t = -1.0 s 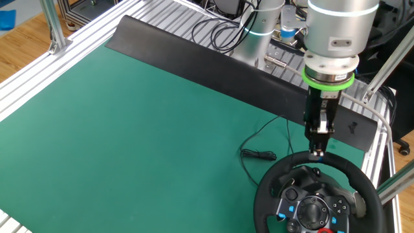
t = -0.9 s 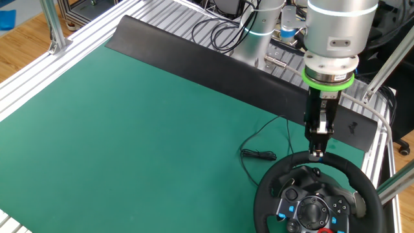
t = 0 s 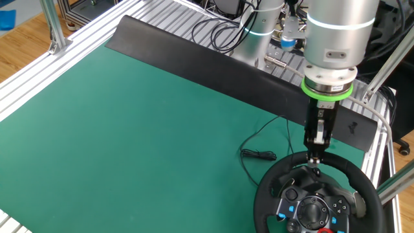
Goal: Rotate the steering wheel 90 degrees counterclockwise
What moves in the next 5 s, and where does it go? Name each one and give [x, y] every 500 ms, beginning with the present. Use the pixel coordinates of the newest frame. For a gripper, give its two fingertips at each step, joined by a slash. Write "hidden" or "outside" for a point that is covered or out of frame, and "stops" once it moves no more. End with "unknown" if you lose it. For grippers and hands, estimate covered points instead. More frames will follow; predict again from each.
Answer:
gripper: [316, 165]/[316, 150] [312, 165]/[312, 156] [310, 167]/[309, 159] [309, 170]/[308, 161] [309, 170]/[308, 162] [310, 172]/[309, 160] [313, 170]/[309, 143] [309, 161]/[298, 128] [298, 149]/[280, 120] [288, 140]/[267, 117] [266, 126]/[250, 114]

